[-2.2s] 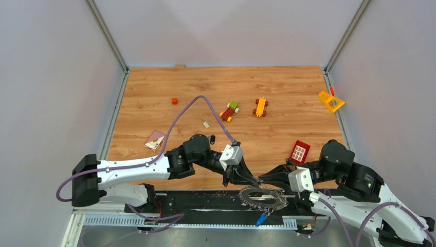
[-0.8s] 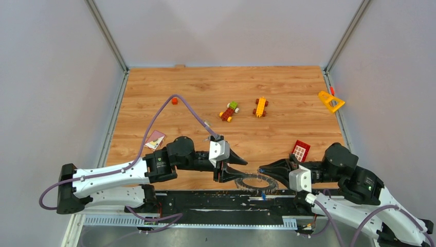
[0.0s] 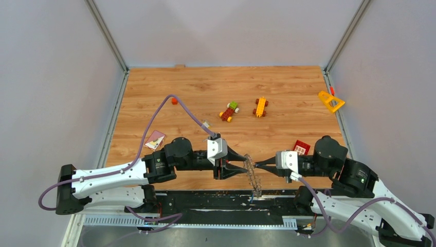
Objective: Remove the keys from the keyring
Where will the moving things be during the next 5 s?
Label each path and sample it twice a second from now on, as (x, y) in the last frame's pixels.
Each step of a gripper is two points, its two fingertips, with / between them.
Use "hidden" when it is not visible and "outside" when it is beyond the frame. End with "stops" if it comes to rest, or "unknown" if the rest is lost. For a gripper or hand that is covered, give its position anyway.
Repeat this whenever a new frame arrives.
large metal keyring with small rings: (253, 175) (253, 178) (250, 183) (251, 185) (257, 181) (262, 177) hidden hidden (222, 128) stops
key with blue tag: (251, 198) (255, 188) hidden hidden hidden (273, 166) hidden hidden (222, 138) stops
small blue-headed key: (256, 165) (260, 171) (259, 174) (258, 176) (261, 173) (263, 171) hidden hidden hidden hidden hidden
robot's left gripper: (246, 161)/(247, 171) (246, 159)/(247, 169) (253, 169)/(251, 181) (258, 178)/(255, 190) (260, 183)/(259, 185) (259, 182)/(259, 182) (248, 166)/(248, 166) (229, 142)/(229, 142) (219, 132)/(219, 132) stops
robot's right gripper: (254, 164)/(254, 163) (257, 169)/(257, 168) (255, 175)/(255, 174) (256, 175)/(256, 174) (257, 176)/(257, 175) (258, 176)/(258, 175) (264, 173)/(264, 170) (256, 171)/(256, 169) (232, 157)/(237, 143) (224, 146)/(229, 133) (222, 139)/(226, 131)

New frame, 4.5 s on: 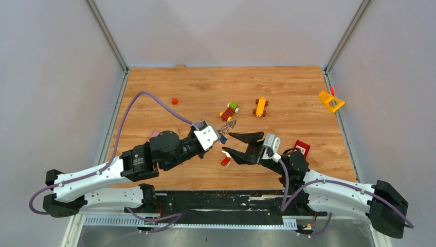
large metal keyring with small rings: (225, 128) (225, 129) (225, 130) (224, 130) (221, 129) (223, 133) (225, 137) (227, 138) (228, 142) (229, 145) (231, 150)
key with blue tag: (223, 139) (223, 137) (227, 136) (231, 135) (220, 131) hidden hidden hidden hidden hidden hidden
small blue-headed key: hidden hidden hidden (219, 140) (216, 139) (221, 140) (226, 141) (229, 143) (231, 144) (234, 143) (236, 143)
robot's left gripper: (221, 133)/(221, 133) (221, 134)/(221, 134) (220, 134)/(220, 134) (220, 134)/(220, 134) (216, 132)/(216, 132) (215, 133)/(215, 133) (218, 138)/(218, 138) (221, 139)/(221, 139) (222, 141)/(222, 141) (225, 142)/(225, 142) (228, 145)/(228, 145)
robot's right gripper: (223, 145)/(229, 133) (222, 138)/(226, 131) (218, 139)/(221, 132) (217, 139)/(217, 137) (213, 137)/(214, 136) (219, 136)/(219, 135) (225, 141)/(226, 140) (228, 143)/(229, 142) (229, 144)/(230, 143) stops

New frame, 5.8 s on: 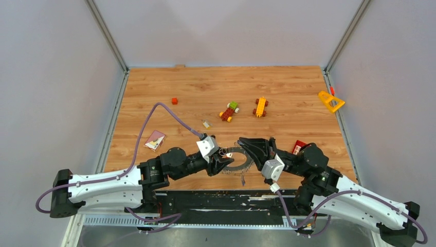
large metal keyring with small rings: (235, 160) (238, 146) (241, 148) (245, 149) (246, 148) (245, 141) (247, 136) (248, 131) (251, 128) (254, 128) (256, 140)
key with blue tag: (243, 181) hidden hidden hidden (251, 165) (245, 154) (250, 149) (249, 144) (252, 146) (255, 148) (264, 163)
small blue-headed key: (239, 142) (244, 140) (246, 138) (249, 135) (251, 132) (252, 126) (254, 120) (255, 115) hidden hidden (262, 123)
robot's left gripper: (230, 151)/(234, 159) (231, 152)/(235, 160) (232, 154)/(233, 155) (231, 150)/(232, 152) (227, 145)/(233, 156) (224, 142)/(231, 154) (217, 138)/(226, 152) (211, 135)/(223, 150) (211, 134)/(223, 150) (210, 134)/(221, 149) (202, 132)/(214, 149)
robot's right gripper: (238, 140)/(239, 139) (240, 139)/(241, 138) (240, 142)/(240, 141) (243, 143)/(244, 141) (249, 132)/(249, 131) (250, 126)/(251, 125) (253, 120)/(254, 119) (256, 115)/(257, 114) (261, 110)/(262, 109) (260, 113)/(261, 113) (260, 122)/(261, 121)

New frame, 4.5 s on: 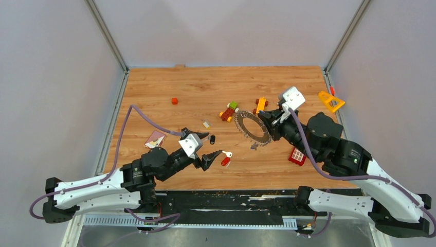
large metal keyring with small rings: (253, 128) (256, 139) (255, 153) (254, 164) (252, 181) (242, 188) (240, 192) (239, 191) (240, 190) (244, 189) (239, 182)
key with blue tag: (254, 147) (264, 162) (263, 172) (257, 178) (256, 187) (244, 187) (246, 193) (244, 190) (244, 188) (250, 192) (241, 185)
small blue-headed key: hidden (262, 122) (262, 135) (265, 150) (263, 167) (256, 175) (251, 179) (250, 179) (250, 179) (252, 175) (252, 172)
robot's left gripper: (210, 134)/(221, 149) (203, 132)/(214, 149) (201, 133)/(212, 150) (202, 135)/(212, 152) (213, 137)/(220, 158) (229, 152)/(229, 171) (244, 167)/(241, 180) (247, 176)/(244, 184) (247, 179)/(246, 183) (246, 180)/(246, 180) (240, 171)/(240, 171)
robot's right gripper: (260, 113)/(261, 112) (261, 121)/(261, 120) (259, 135)/(259, 134) (260, 146)/(260, 144) (260, 170)/(260, 168) (252, 175)/(251, 174) (247, 179)/(246, 177) (246, 178)/(246, 177) (246, 178)/(245, 176) (248, 174)/(248, 172) (249, 171)/(248, 170)

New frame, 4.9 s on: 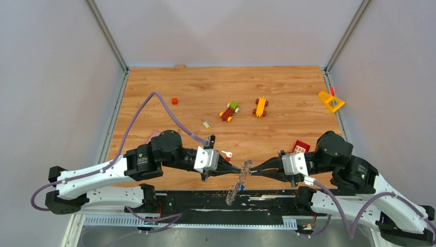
large metal keyring with small rings: (239, 182) (240, 177) (238, 181) (234, 175) (234, 179) (234, 180) (233, 179) (234, 179) (233, 175) (237, 179) (243, 190)
key with blue tag: (242, 187) (236, 175) hidden (240, 180) (232, 185) (230, 183) (229, 180) hidden hidden hidden hidden
small blue-headed key: (253, 171) (249, 175) (247, 172) (244, 170) (242, 169) (243, 170) (243, 170) (240, 165) (238, 160) (244, 167) (251, 179)
robot's left gripper: (241, 171)/(241, 171) (239, 168)/(239, 168) (237, 170)/(237, 170) (234, 165)/(234, 165) (231, 173)/(231, 173) (230, 176)/(230, 176) (231, 175)/(231, 175) (231, 175)/(231, 175) (231, 175)/(231, 175) (224, 175)/(224, 175) (220, 172)/(220, 176)
robot's right gripper: (249, 171)/(249, 170) (246, 174)/(246, 173) (242, 173)/(242, 171) (239, 170)/(238, 169) (238, 169)/(238, 168) (238, 169)/(237, 168) (239, 169)/(239, 168) (236, 164)/(236, 163) (234, 158)/(234, 157) (239, 161)/(239, 160) (248, 182)/(247, 181)

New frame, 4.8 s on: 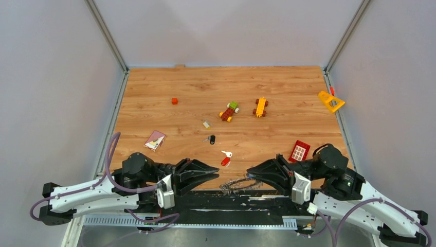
large metal keyring with small rings: (242, 184) (245, 204) (263, 219) (264, 228) (252, 204) (244, 194) (242, 191) (243, 189) (244, 187) (245, 186) (241, 180)
key with blue tag: hidden hidden (270, 211) (260, 224) (255, 199) (250, 194) (246, 195) (243, 195) (241, 195) (240, 190) hidden
small blue-headed key: (250, 175) (253, 186) (268, 200) (272, 204) hidden hidden hidden hidden hidden (245, 173) (246, 170)
robot's left gripper: (220, 172)/(220, 175) (221, 172)/(221, 176) (225, 173)/(225, 177) (226, 173)/(226, 177) (227, 173)/(227, 179) (228, 173)/(227, 178) (231, 171)/(231, 177) (237, 170)/(237, 177) (241, 172)/(241, 179) (242, 173)/(242, 178) (241, 174)/(241, 174)
robot's right gripper: (246, 173)/(246, 172) (251, 192)/(250, 192) (265, 207)/(265, 207) (272, 214)/(272, 214) (252, 195)/(252, 194) (245, 178)/(244, 177) (242, 172)/(241, 171) (243, 171)/(243, 170) stops

